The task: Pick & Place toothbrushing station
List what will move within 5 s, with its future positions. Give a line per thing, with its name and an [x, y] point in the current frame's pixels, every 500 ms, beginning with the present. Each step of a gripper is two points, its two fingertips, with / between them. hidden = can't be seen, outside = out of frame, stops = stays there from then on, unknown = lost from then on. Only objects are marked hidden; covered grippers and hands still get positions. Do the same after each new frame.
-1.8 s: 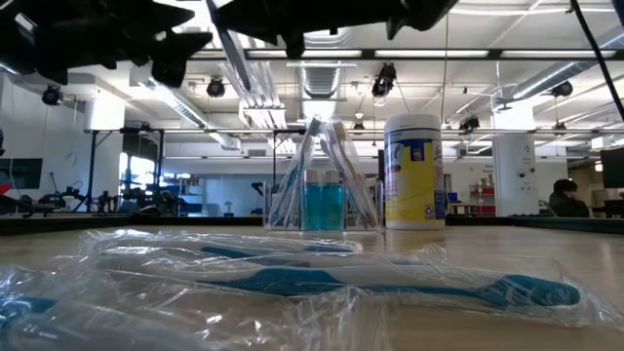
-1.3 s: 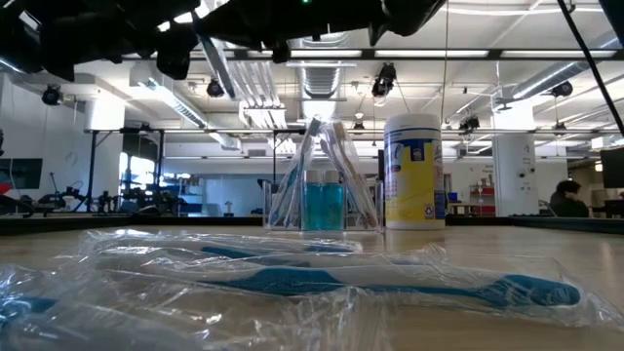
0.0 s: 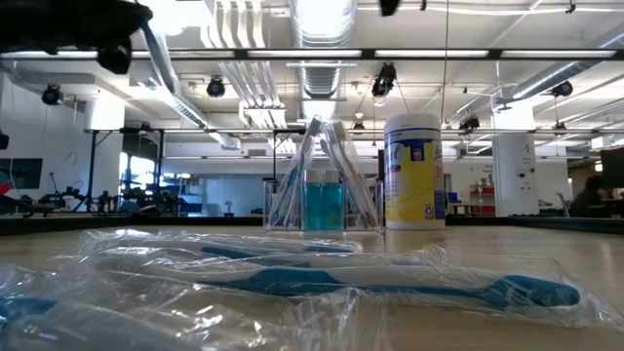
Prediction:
wrapped blue and white toothbrush: [147, 28] [143, 56] [150, 84] [154, 65] [207, 67] [268, 101] [281, 139] [285, 169] [285, 169] [288, 170] [293, 170]
robot's left gripper: [152, 20]/[150, 18] [150, 53]/[149, 52] [154, 80]/[153, 78] [156, 78]/[155, 77] [211, 28]/[211, 27] [274, 90]/[274, 89] [289, 134]/[289, 133] [289, 158]/[289, 158] [288, 160]/[289, 159] [287, 157]/[287, 154] [254, 124]/[254, 124]
robot's right gripper: outside outside [444, 27]/[444, 27] [459, 36]/[459, 36] [458, 34]/[458, 34] [458, 35]/[458, 35] [458, 36]/[458, 36] [458, 36]/[458, 36] [458, 37]/[458, 37] [458, 37]/[458, 38] [435, 49]/[435, 49]

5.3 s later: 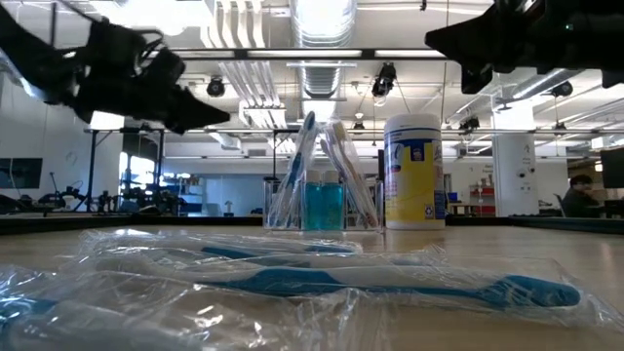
wrapped blue and white toothbrush: [226, 244] [226, 244] [226, 244] [226, 244] [226, 244] [226, 244] [226, 244] [226, 244] [220, 244] [204, 246] [194, 246]
robot's left gripper: [226, 109]/[226, 109] [199, 111]/[199, 111] [169, 82]/[169, 82] [145, 77]/[145, 77] [161, 101]/[160, 100] stops
robot's right gripper: [423, 39]/[423, 39] [430, 39]/[430, 39] [434, 43]/[434, 44] [433, 46]/[432, 47] [422, 57]/[422, 57] [379, 36]/[379, 36] [321, 57]/[321, 67] [299, 159]/[303, 169] [271, 192]/[279, 200] [274, 250]/[283, 249] [197, 169]/[215, 180]

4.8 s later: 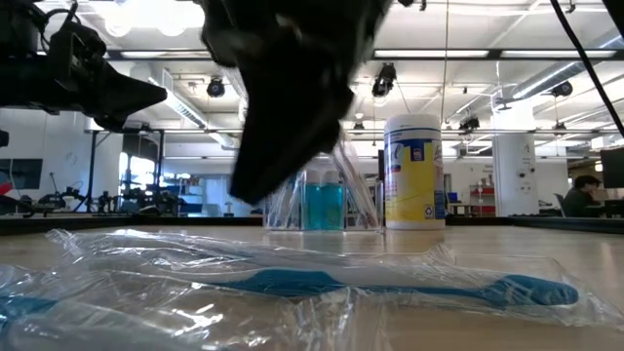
wrapped blue and white toothbrush: [193, 247] [196, 246] [207, 246] [226, 196] [218, 130] hidden hidden [478, 2] [493, 6] [499, 15] [501, 21]
robot's right gripper: [235, 197]/[249, 204] [185, 215]/[203, 216] [202, 247]/[214, 243] [224, 244]/[225, 244] outside outside outside outside outside [495, 12]/[494, 13] [497, 16]/[496, 16]

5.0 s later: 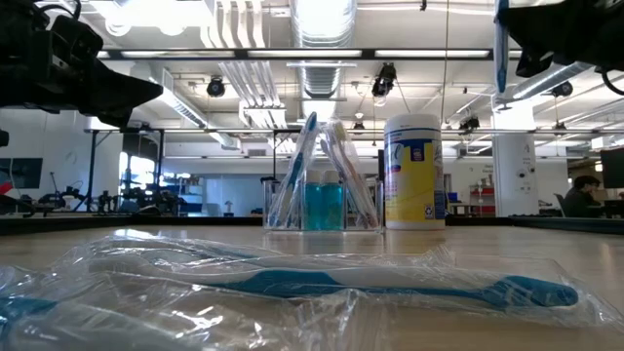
wrapped blue and white toothbrush: [501, 21] [462, 19] [423, 16] [383, 13] [370, 20] [357, 28] [346, 34] stops
robot's left gripper: [156, 98]/[155, 97] [157, 69]/[157, 69] [168, 43]/[167, 43] [222, 15]/[222, 15] [286, 22]/[286, 20] [316, 16]/[313, 6] [327, 7]/outside [336, 12]/[334, 1] [336, 8]/outside [336, 3]/outside [343, 11]/[343, 9]
robot's right gripper: [497, 16]/[496, 16] [494, 8]/[494, 9] outside outside [348, 24]/[348, 24] [342, 24]/[342, 25] stops

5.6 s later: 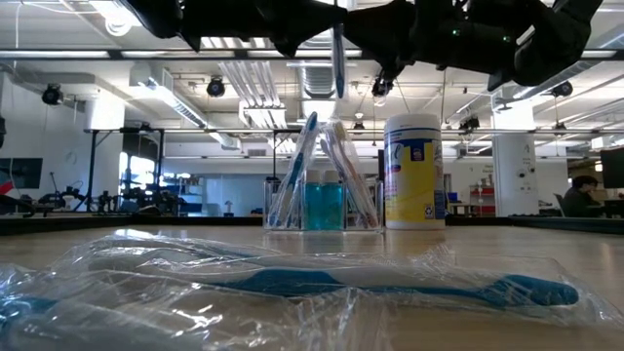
wrapped blue and white toothbrush: [337, 32] [296, 8] [230, 3] [187, 12] [168, 22] [143, 13] [136, 36] [143, 83] [145, 98] [146, 50] [191, 68]
robot's left gripper: [336, 13]/[336, 12] outside outside outside [174, 15]/[173, 13] [156, 5]/[154, 3] [141, 35]/[139, 33] [147, 67]/[145, 65] [148, 83]/[146, 82] [150, 39]/[148, 38] outside
robot's right gripper: [339, 18]/[338, 28] [362, 20]/[359, 34] [385, 29]/[382, 34] [432, 20]/[432, 20] [469, 27]/[469, 27] [487, 30]/[487, 30] stops

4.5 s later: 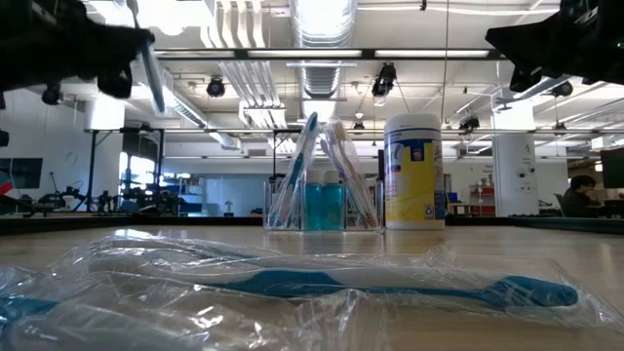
wrapped blue and white toothbrush: [146, 50] [191, 68] [235, 86] [269, 102] [283, 121] [288, 157] [284, 166] stops
robot's left gripper: [150, 39]/[148, 38] outside [254, 42]/[254, 41] [273, 85]/[273, 85] [287, 107]/[287, 106] [293, 141]/[294, 141] [293, 153]/[293, 153] [286, 158]/[286, 158] [285, 161]/[285, 161] [282, 137]/[282, 136] [229, 71]/[226, 65]

